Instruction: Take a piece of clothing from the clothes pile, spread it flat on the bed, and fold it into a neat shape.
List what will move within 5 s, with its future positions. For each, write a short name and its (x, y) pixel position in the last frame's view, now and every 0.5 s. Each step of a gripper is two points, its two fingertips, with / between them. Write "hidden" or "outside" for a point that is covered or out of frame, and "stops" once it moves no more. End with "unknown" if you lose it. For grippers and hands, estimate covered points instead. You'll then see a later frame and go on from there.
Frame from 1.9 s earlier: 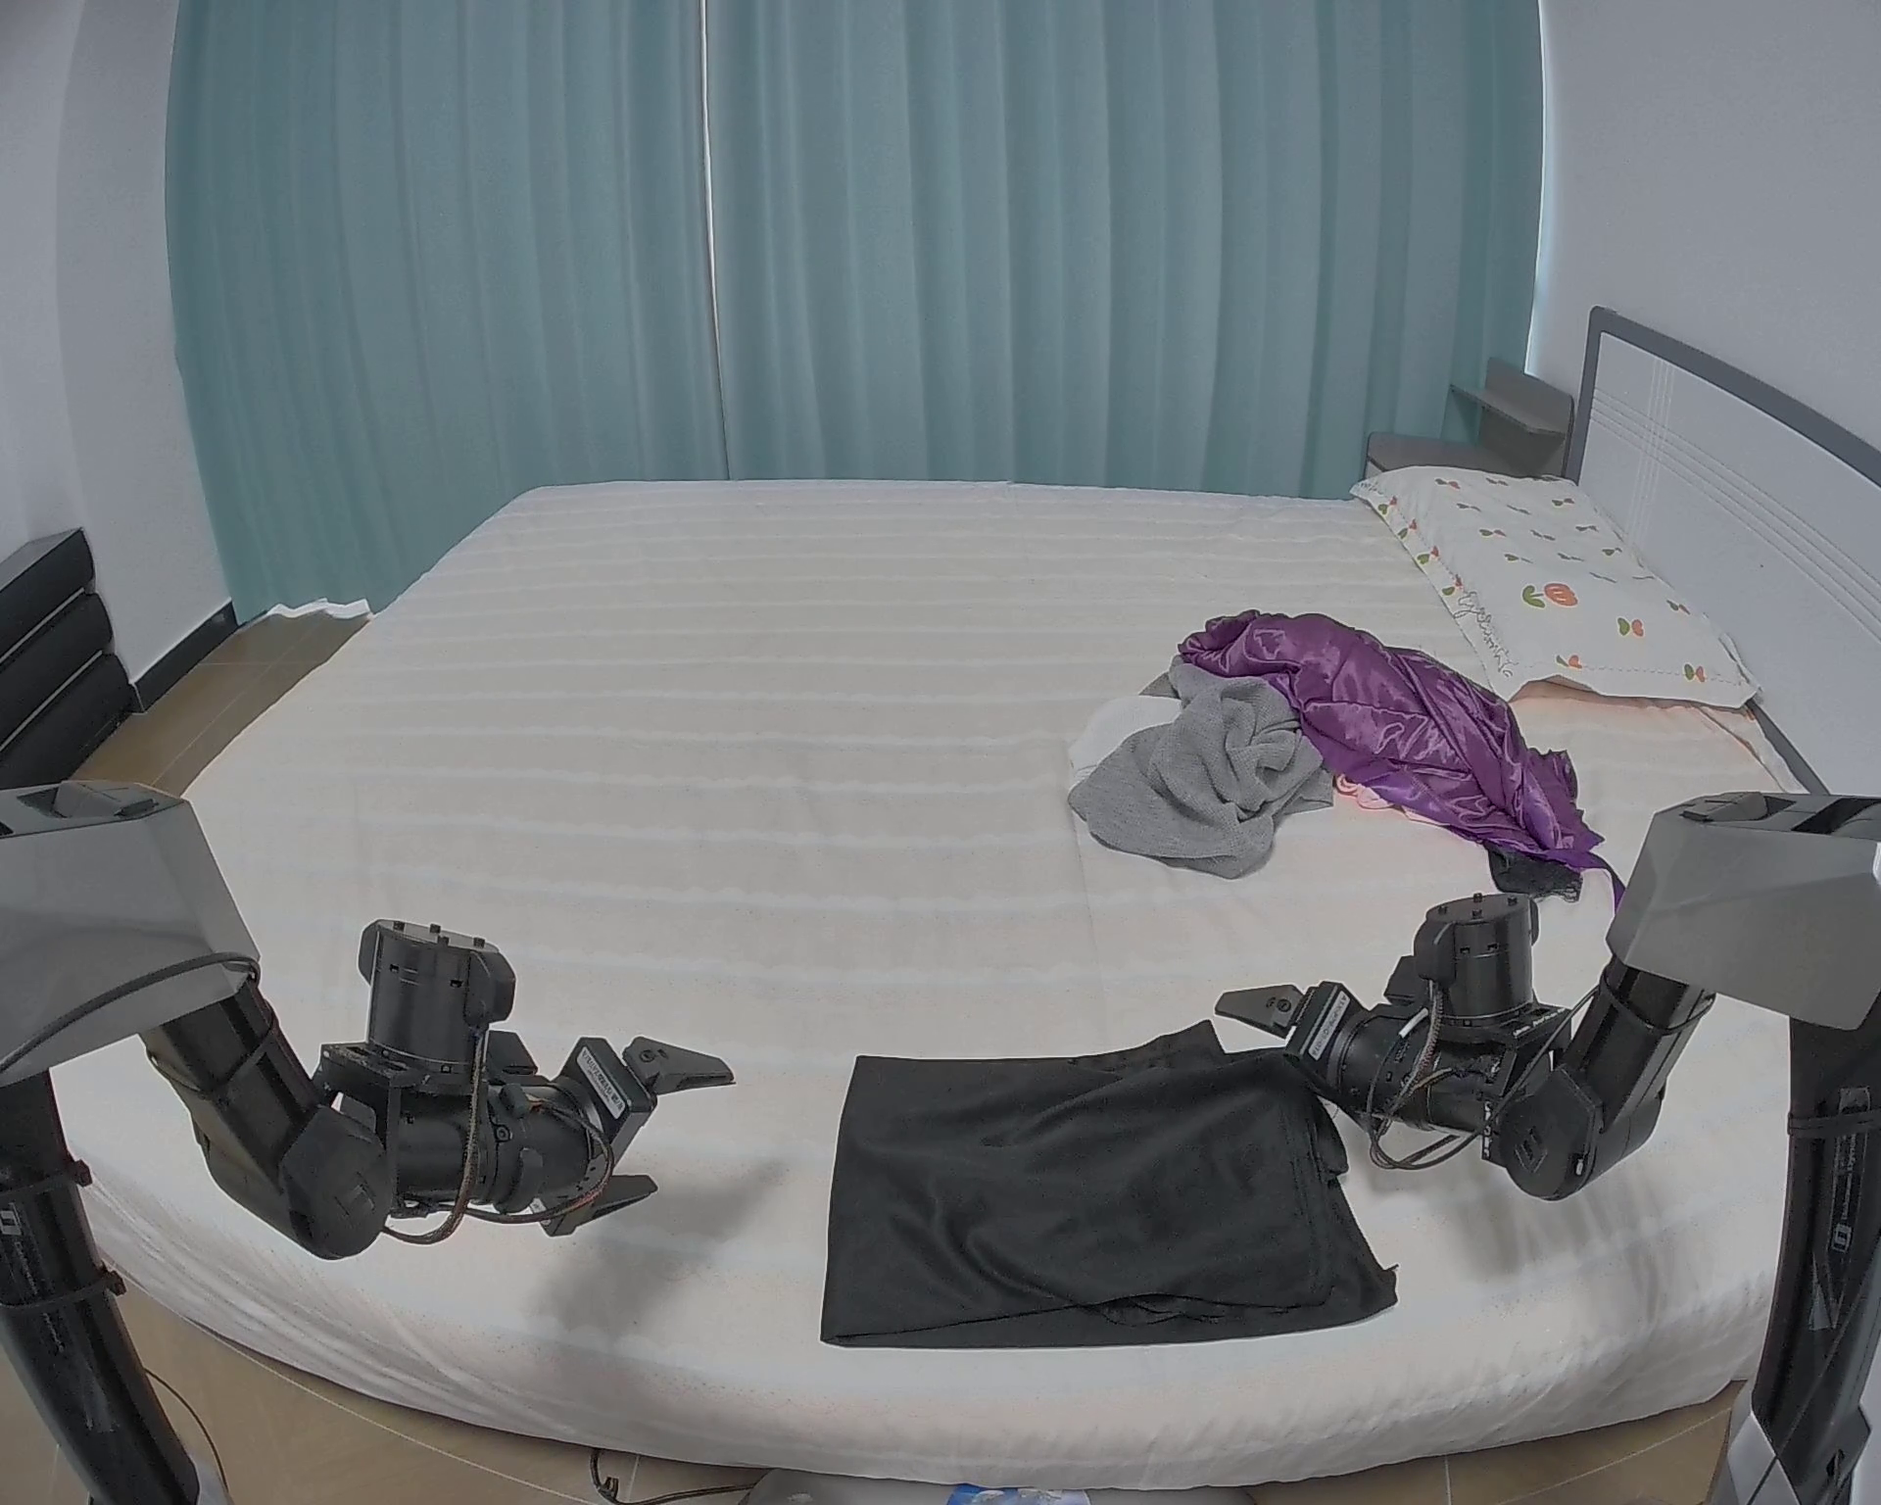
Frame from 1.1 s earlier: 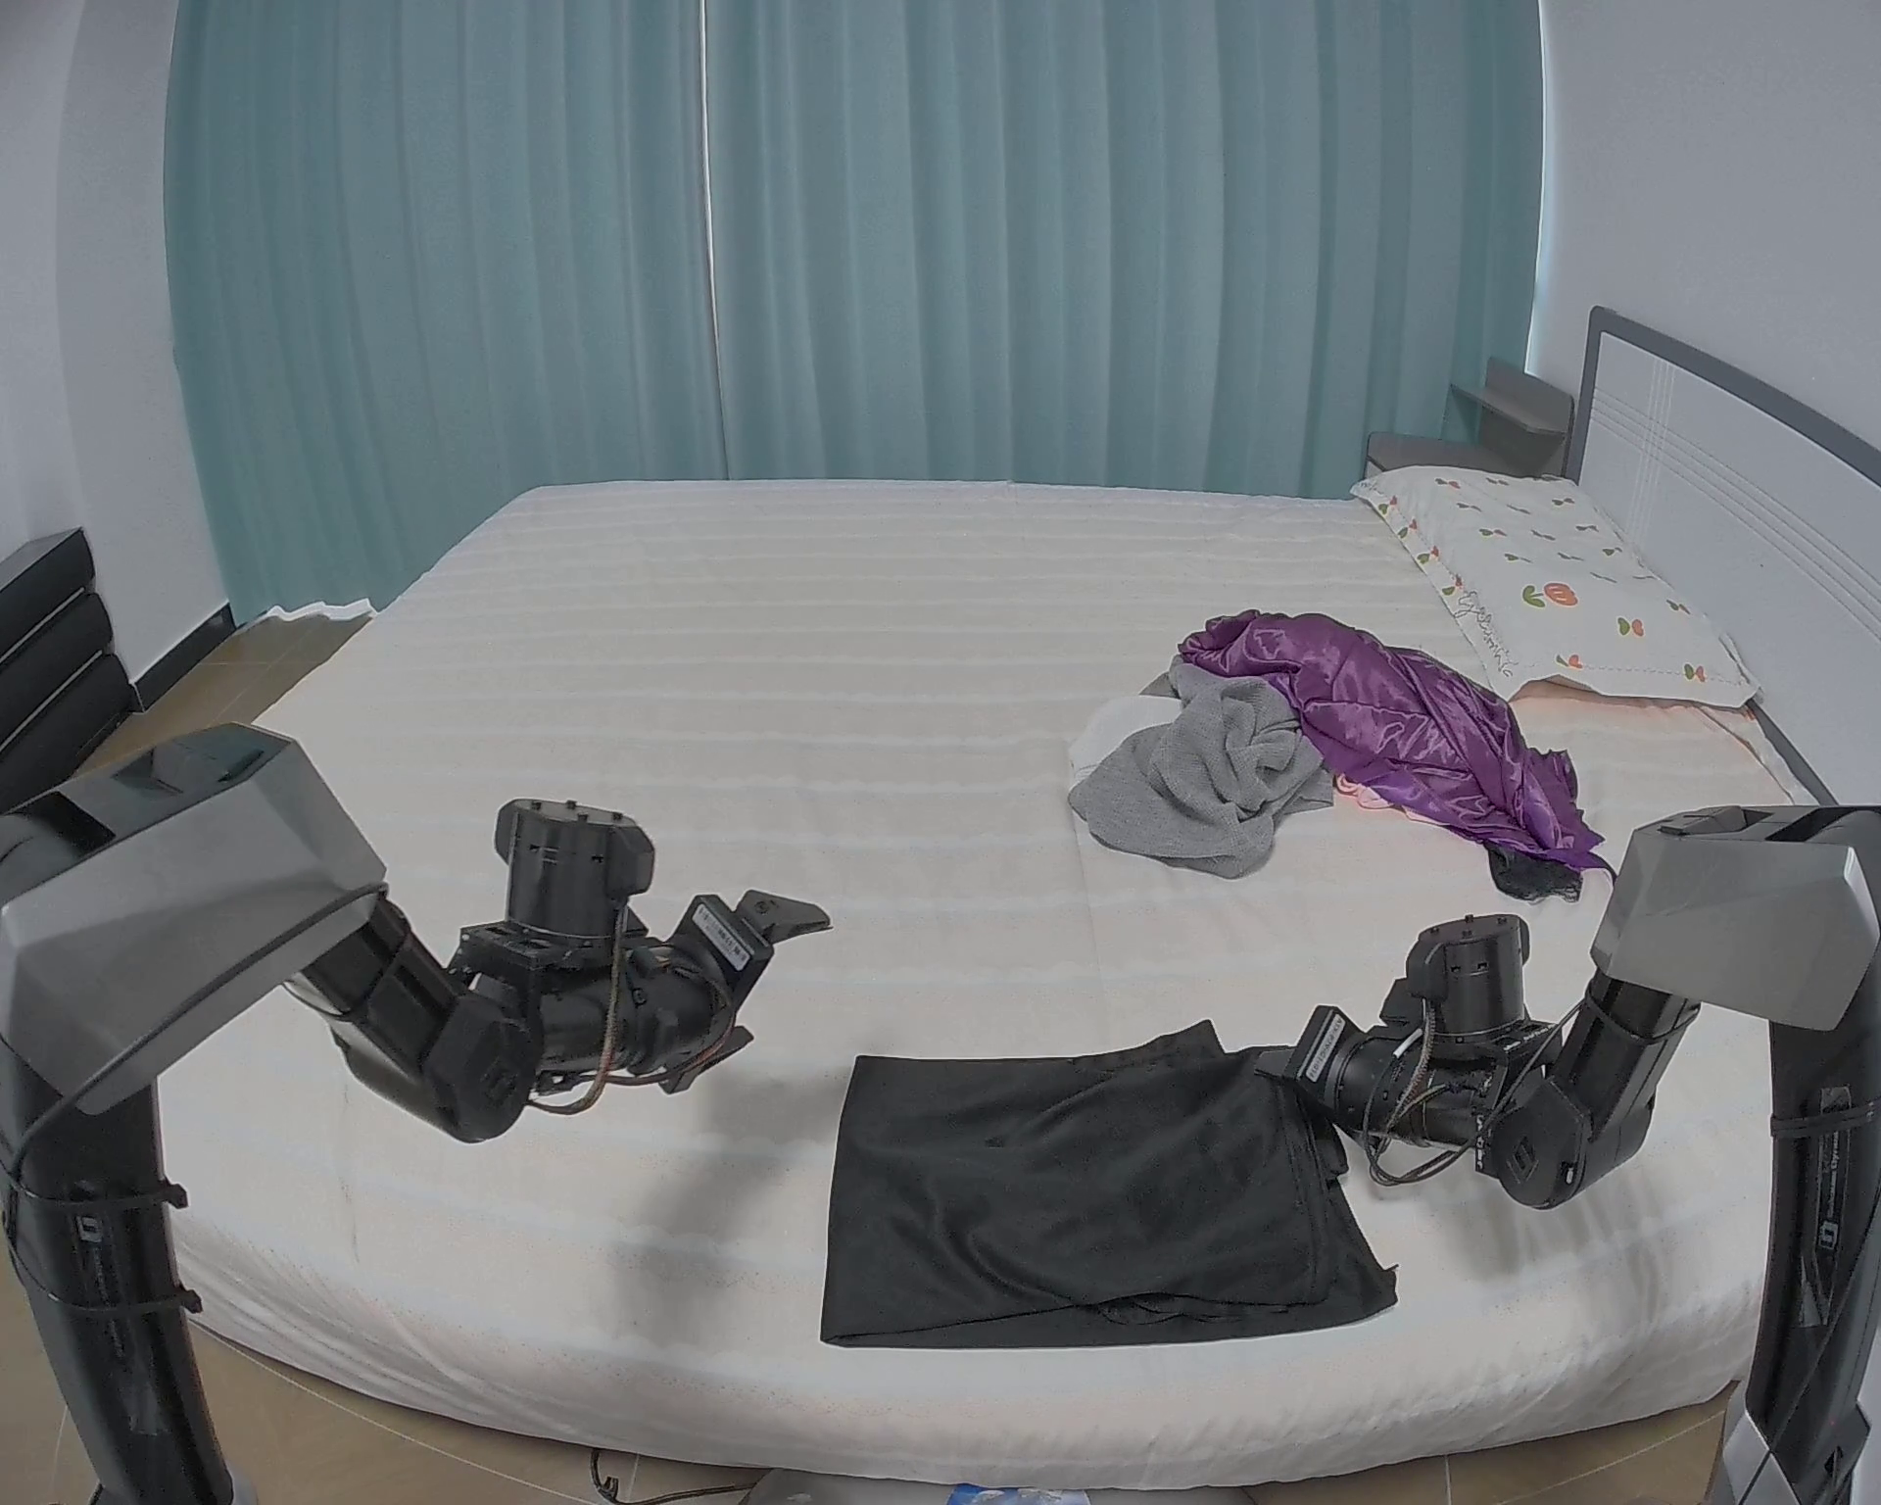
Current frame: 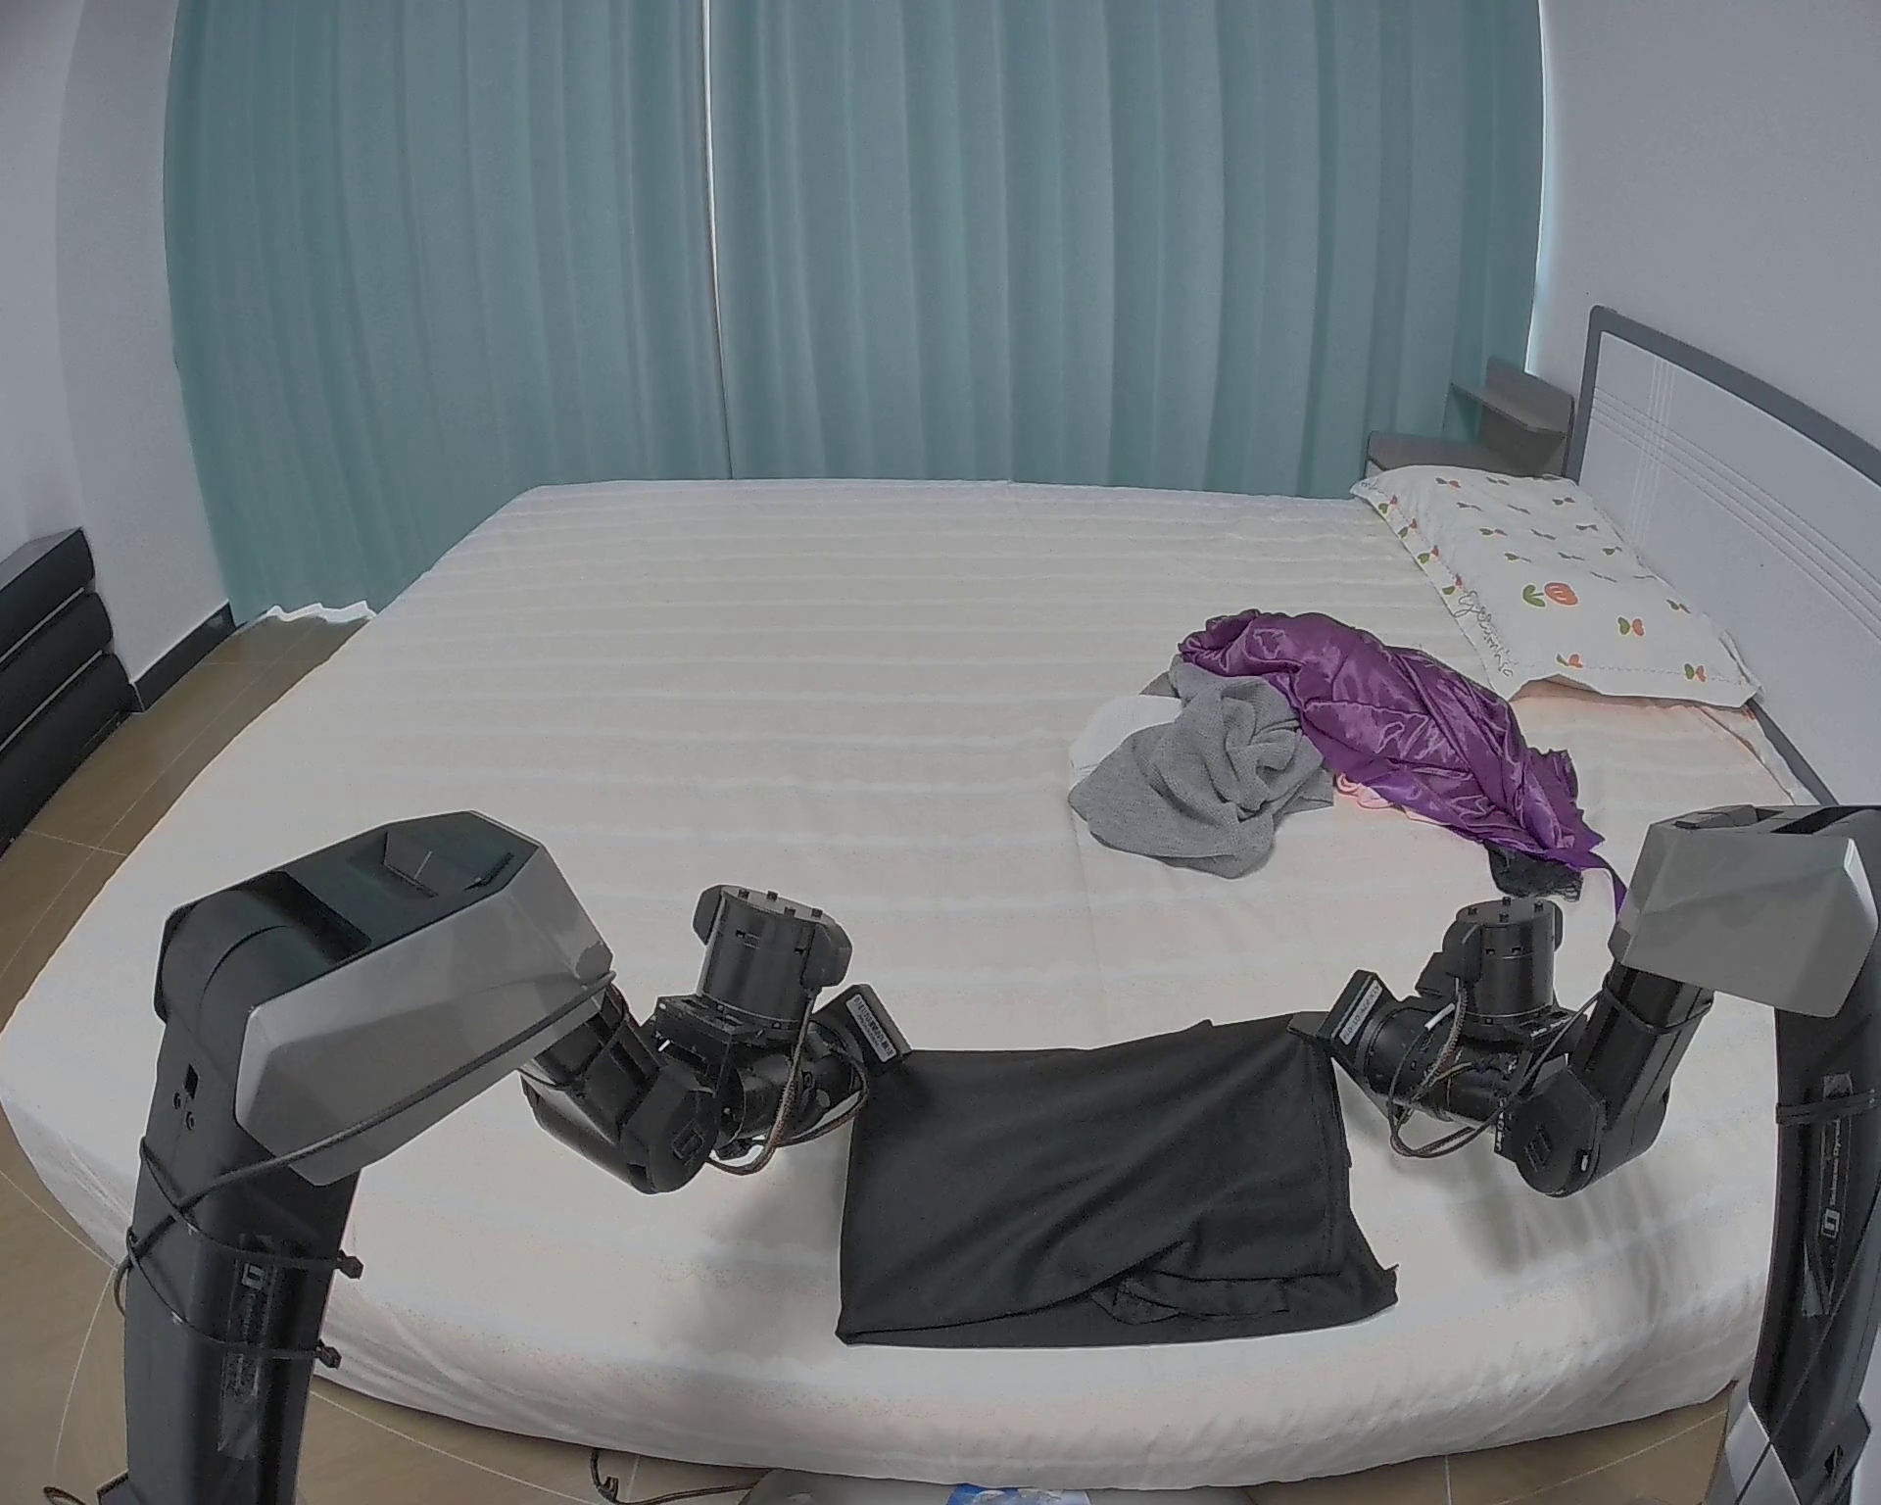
robot's right gripper: (1299, 1024)/(1303, 1029) (1269, 996)/(1305, 1035) (1279, 1084)/(1349, 1130) (1277, 1181)/(1349, 1201) (1323, 1238)/(1328, 1238) (1362, 1245)/(1367, 1245) (1328, 1233)/(1395, 1228) (1295, 1037)/(1361, 1081) (1254, 991)/(1311, 1039) (1296, 1008)/(1299, 1011) (1302, 1008)/(1305, 1011)

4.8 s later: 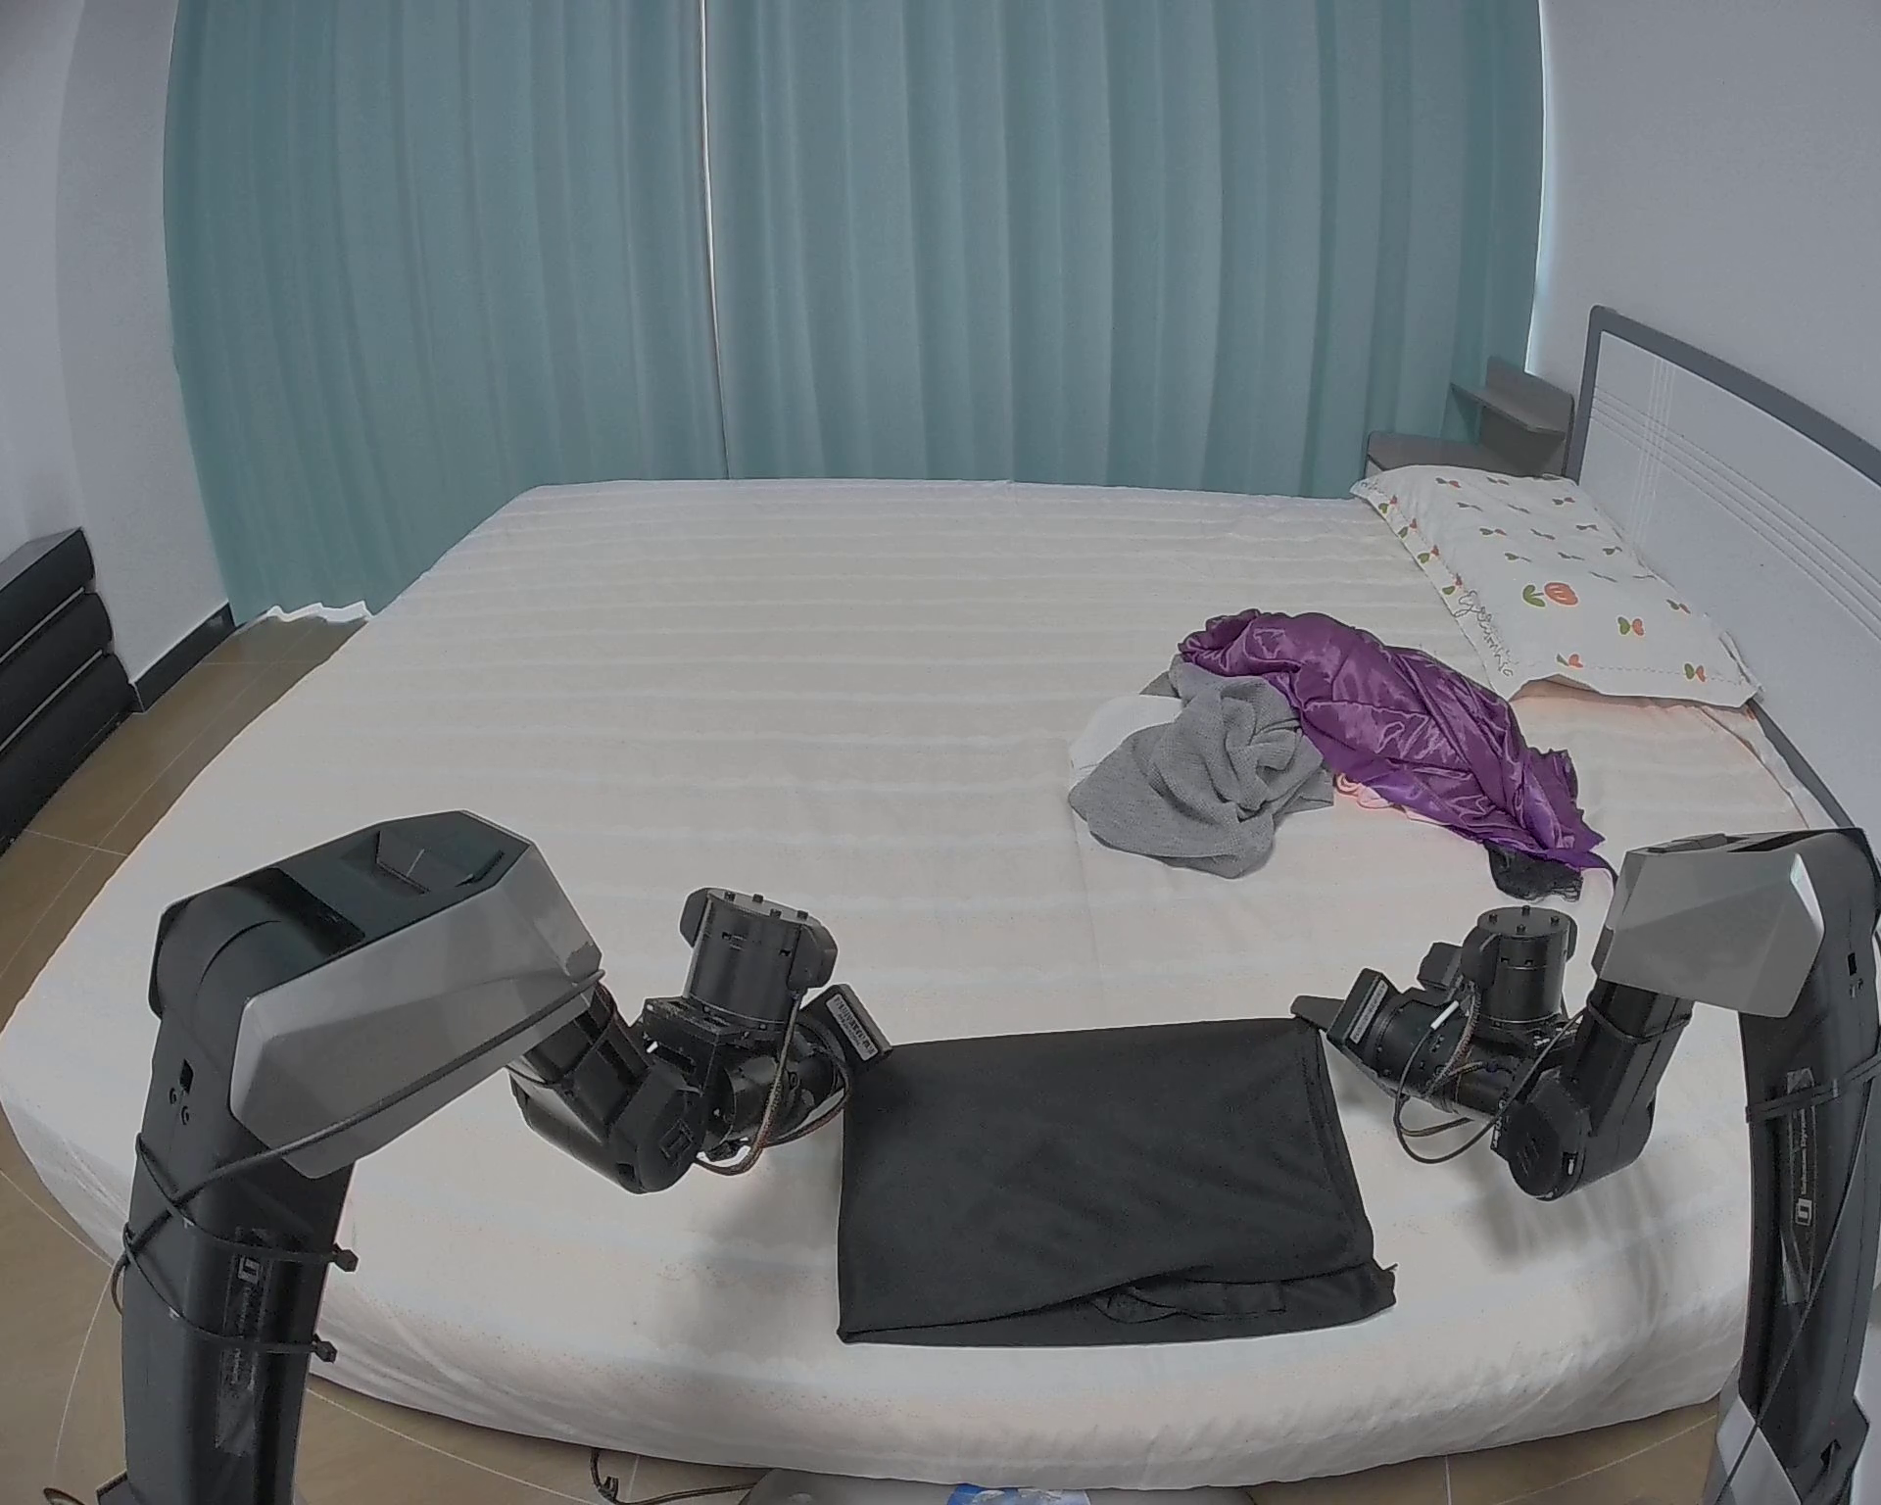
black folded trousers: (1102, 1185) (1102, 1185) (1102, 1185) (1102, 1185) (1102, 1185) (1105, 1188) (1107, 1188) (1109, 1189) (1110, 1190) (1095, 1193) (1061, 1198)
robot's left gripper: (843, 1044)/(848, 1040) (800, 1076)/(894, 1003) (753, 1107)/(837, 1007) (727, 1124)/(803, 1017) (724, 1121)/(799, 1014) (722, 1120)/(797, 1013) (722, 1120)/(797, 1013) (722, 1120)/(797, 1013) (722, 1120)/(797, 1013) (731, 1134)/(808, 1027) (749, 1148)/(832, 1046)
robot's right gripper: (1300, 1005)/(1304, 1008) (1280, 986)/(1332, 1037) (1333, 1080)/(1390, 1142) (1326, 1181)/(1388, 1222) (1325, 1226)/(1363, 1244) (1358, 1242)/(1362, 1244) (1373, 1256)/(1377, 1257) (1381, 1269)/(1385, 1269) (1367, 1255)/(1407, 1264) (1356, 1189)/(1424, 1223) (1358, 1191)/(1426, 1228)

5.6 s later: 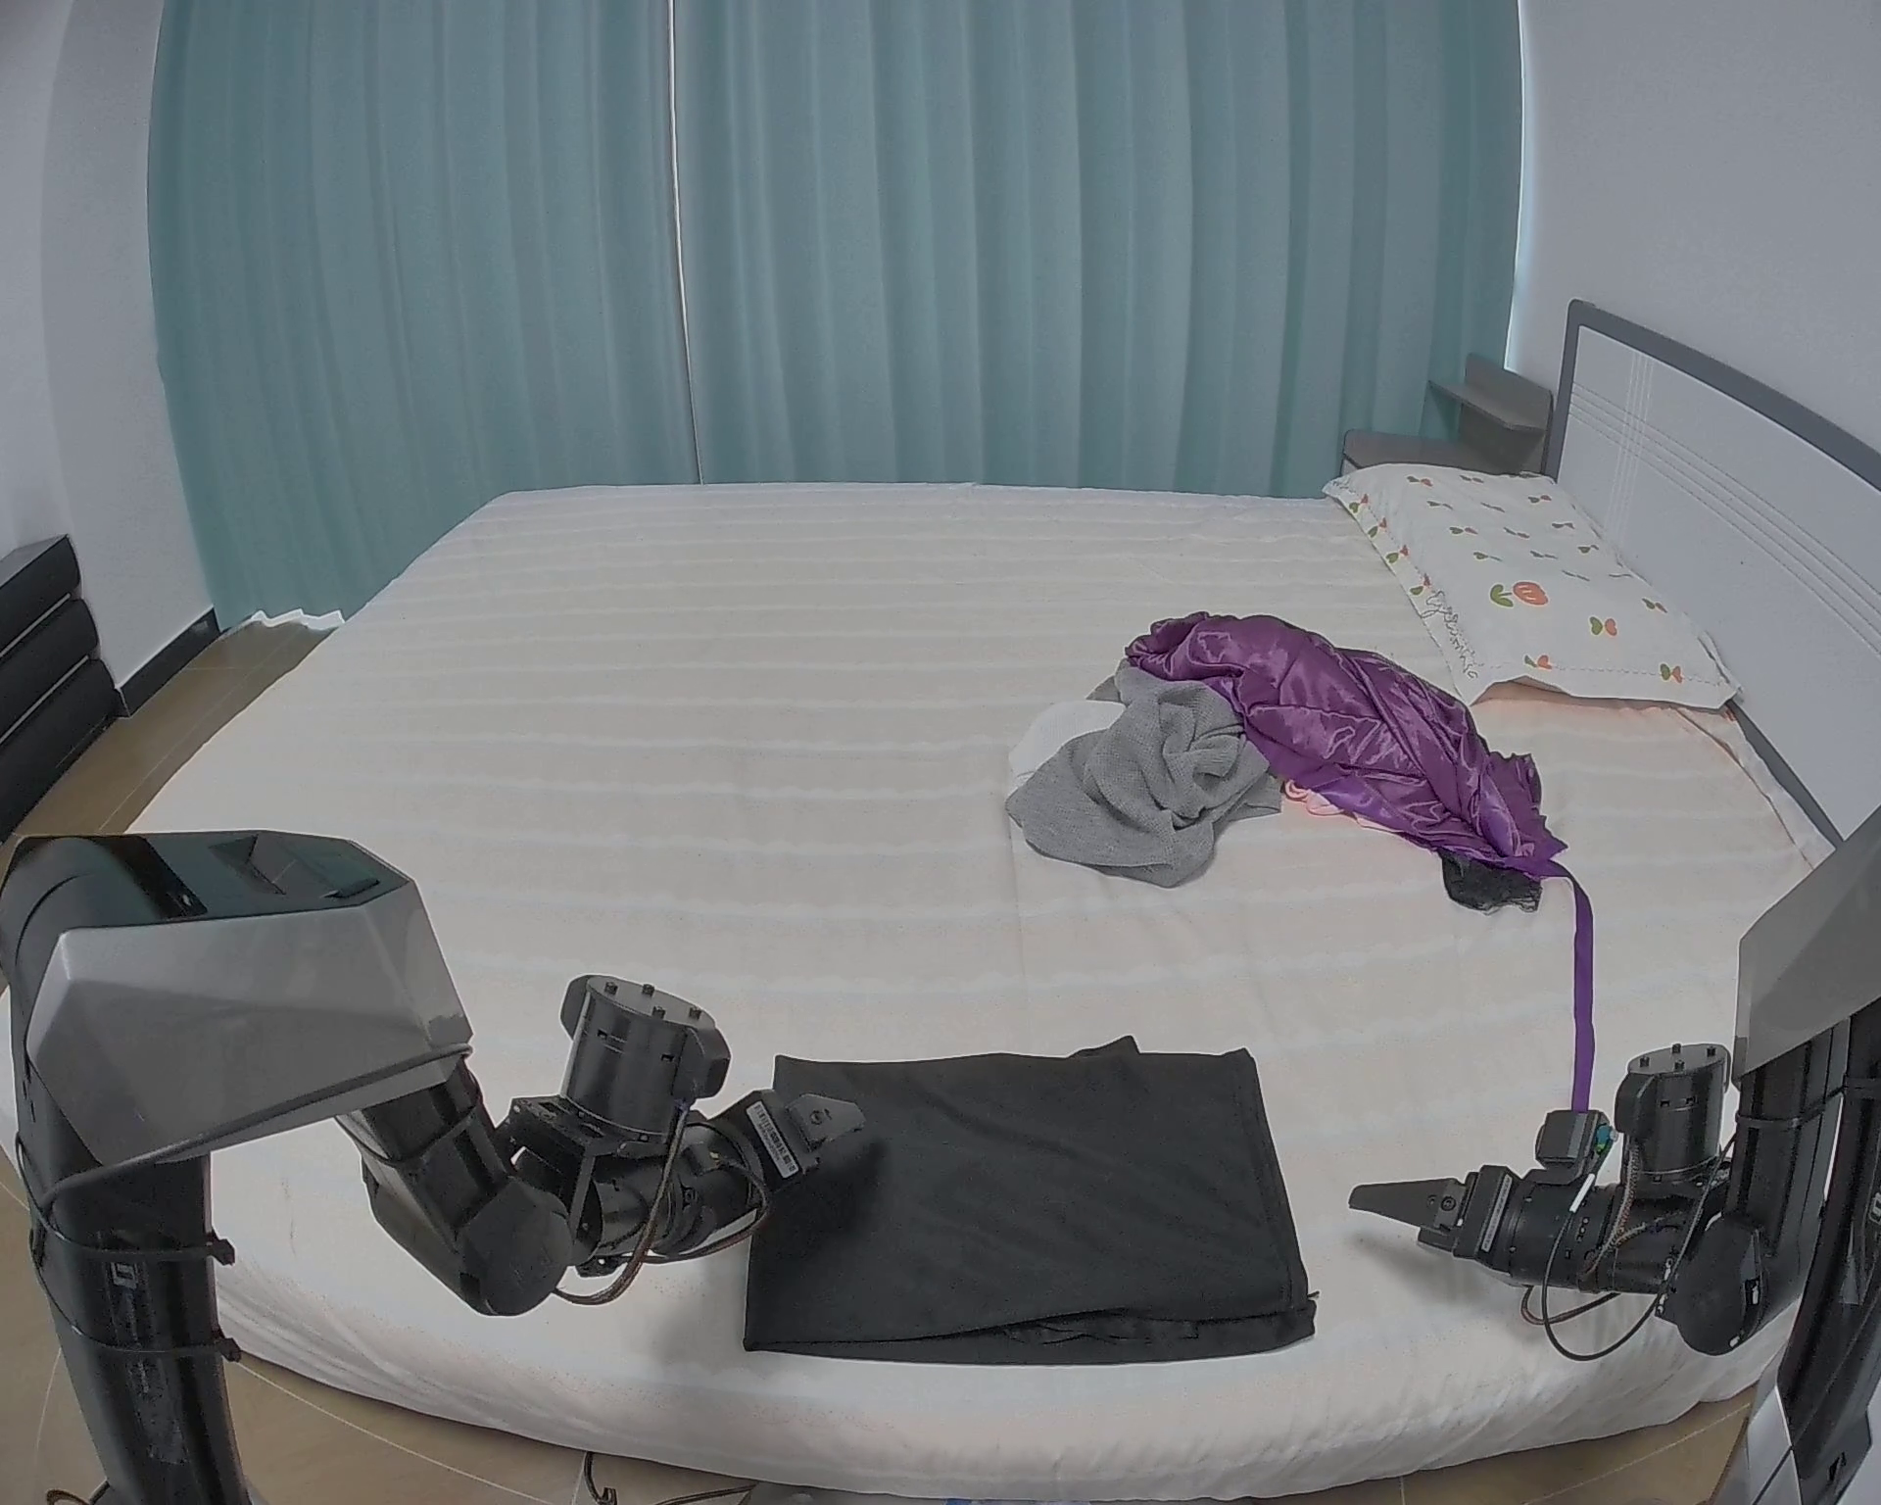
black folded trousers: (1020, 1205) (1020, 1205) (1020, 1204) (1020, 1202) (1020, 1161) (1025, 1159) (995, 1158) (976, 1156) stops
robot's left gripper: (742, 1182)/(853, 1114) (758, 1188)/(846, 1139) (797, 1167)/(807, 1161) (795, 1161)/(806, 1155) (804, 1129)/(814, 1123) (787, 1122)/(797, 1114) (752, 1111)/(761, 1103) (733, 1100)/(742, 1093) (730, 1100)/(739, 1092) (729, 1105)/(738, 1097) (723, 1126)/(753, 1101)
robot's right gripper: (1356, 1196)/(1424, 1233) (1356, 1197)/(1423, 1234) (1355, 1198)/(1422, 1235) (1353, 1202)/(1421, 1239) (1353, 1203)/(1421, 1239) (1351, 1204)/(1419, 1240) (1352, 1204)/(1420, 1240) (1352, 1199)/(1418, 1238) (1344, 1181)/(1408, 1227) (1325, 1126)/(1386, 1193) (1320, 1122)/(1378, 1195)

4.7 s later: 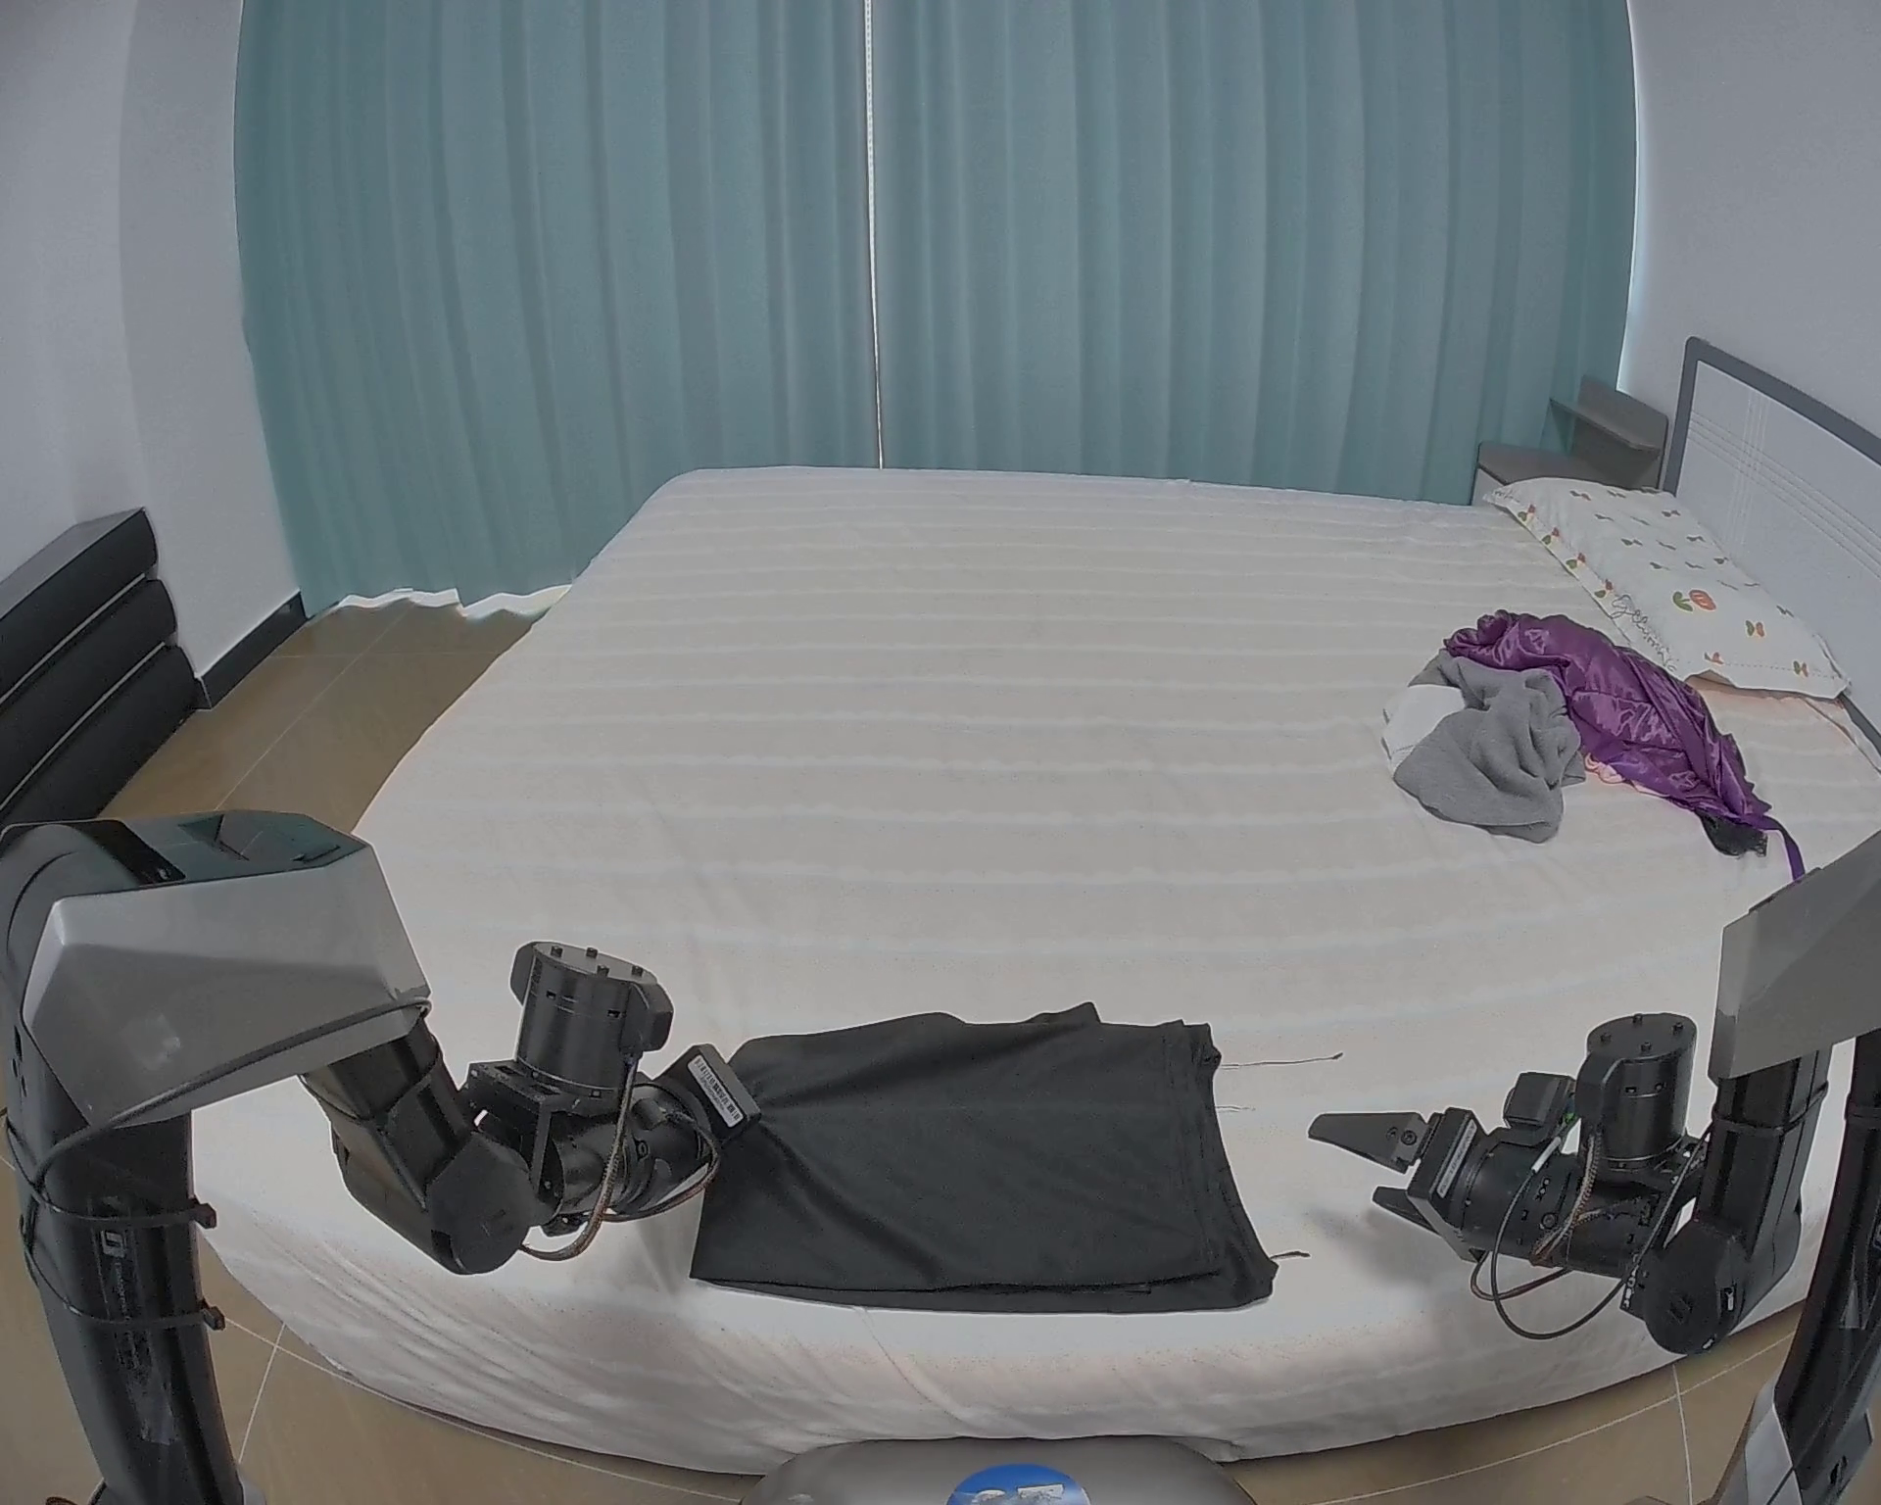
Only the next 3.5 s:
robot's left gripper: (732, 1112)/(742, 1104) (690, 1151)/(782, 1072) (650, 1111)/(736, 1013) (557, 958)/(627, 837) (348, 790)/(407, 649) (109, 851)/(175, 753) outside/(14, 1095) (83, 1231)/(219, 1322)
robot's right gripper: (1321, 1125)/(1383, 1192) (1319, 1122)/(1377, 1195) (1347, 1082)/(1404, 1160) (1500, 896)/(1558, 969) (1702, 848)/(1750, 899) (1750, 1136)/(1816, 1094) (1781, 1230)/outside (1768, 1263)/(1870, 1192)

